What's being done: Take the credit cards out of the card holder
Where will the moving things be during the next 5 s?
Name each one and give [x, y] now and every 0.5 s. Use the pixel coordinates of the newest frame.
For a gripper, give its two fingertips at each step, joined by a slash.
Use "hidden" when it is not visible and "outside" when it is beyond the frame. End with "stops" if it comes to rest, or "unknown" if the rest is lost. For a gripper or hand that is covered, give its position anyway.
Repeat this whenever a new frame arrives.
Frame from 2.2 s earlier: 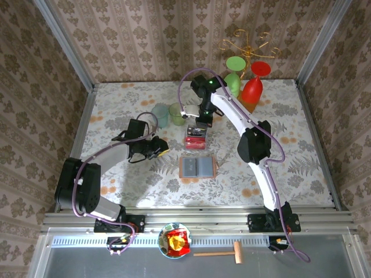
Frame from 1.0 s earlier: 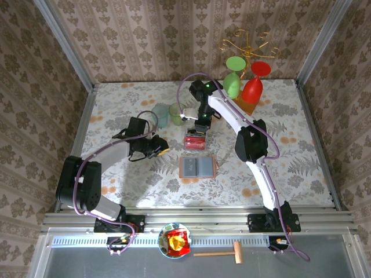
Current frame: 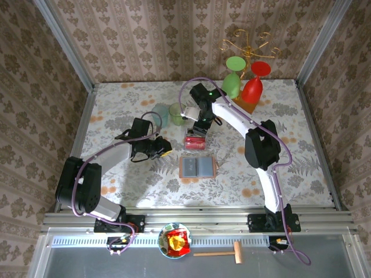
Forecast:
robot's left gripper: [170, 151]/[172, 150] [170, 151]/[172, 149] [170, 151]/[172, 149] [170, 151]/[172, 149] [175, 154]/[177, 153] [181, 162]/[182, 162] [181, 171]/[181, 171] [180, 172]/[181, 172] [180, 173]/[180, 173] [181, 168]/[182, 168] [186, 164]/[190, 162]
robot's right gripper: [199, 132]/[202, 124] [198, 135]/[202, 125] [199, 134]/[203, 124] [199, 128]/[204, 119] [200, 135]/[205, 132] [194, 154]/[198, 154] [188, 162]/[194, 164] [187, 169]/[194, 170] [190, 169]/[197, 170] stops

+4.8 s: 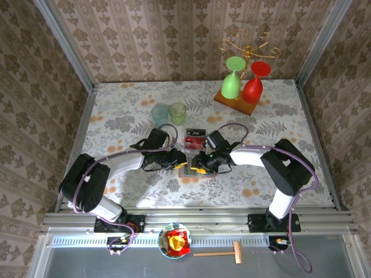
robot's left gripper: [184, 164]/[187, 162] [185, 167]/[190, 164] [186, 168]/[190, 165] [189, 165]/[193, 163] [199, 157]/[205, 154] [203, 158]/[209, 155] [204, 160]/[210, 156] [195, 158]/[200, 155] [182, 166]/[188, 163] [180, 170]/[186, 167] [180, 170]/[186, 167]
robot's right gripper: [192, 167]/[197, 170] [192, 166]/[196, 169] [191, 166]/[195, 169] [194, 165]/[199, 168] [209, 157]/[215, 159] [216, 156]/[222, 158] [214, 156]/[219, 158] [204, 160]/[209, 162] [194, 162]/[199, 164] [191, 164]/[196, 166] [191, 166]/[196, 168]

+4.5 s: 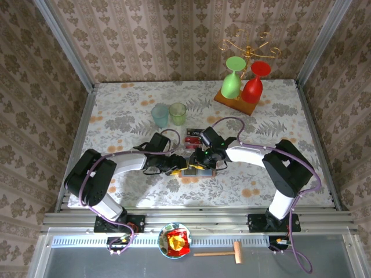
black VIP card: [190, 166] [191, 166] [192, 166] [192, 166] [192, 166] [192, 166] [192, 166] [191, 166] [194, 165] [200, 164] [203, 160]
robot's left gripper: [180, 170]/[186, 167] [180, 170]/[186, 167] [180, 170]/[186, 167] [183, 163]/[185, 162] [185, 164]/[185, 164] [185, 167]/[185, 167] stops
robot's right gripper: [191, 164]/[196, 166] [191, 166]/[196, 168] [193, 165]/[198, 167] [195, 163]/[198, 165] [197, 164]/[200, 166] [197, 165]/[200, 166] [195, 165]/[198, 167] [195, 165]/[196, 165] [198, 164]/[198, 164] [204, 164]/[204, 164] [207, 161]/[207, 161]

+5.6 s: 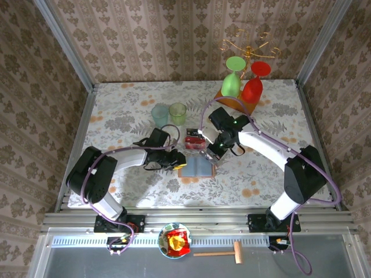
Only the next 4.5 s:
black VIP card: [209, 158] [206, 152] [200, 138] [197, 131] stops
robot's left gripper: [183, 165]/[186, 163] [179, 159]/[182, 157] [173, 159]/[176, 156] [168, 157]/[171, 155] [168, 156]/[171, 153] [167, 157]/[170, 154] [157, 156]/[169, 150] [135, 152]/[153, 147] [109, 145]/[130, 142] [111, 134]/[131, 133]
robot's right gripper: [210, 154]/[210, 154] [210, 152]/[210, 152] [201, 135]/[201, 135] [197, 127]/[197, 127] [198, 128]/[198, 128] [198, 133]/[198, 128] [205, 137]/[212, 121] [217, 146]/[232, 132] [244, 137]/[265, 134] [252, 127]/[272, 128]

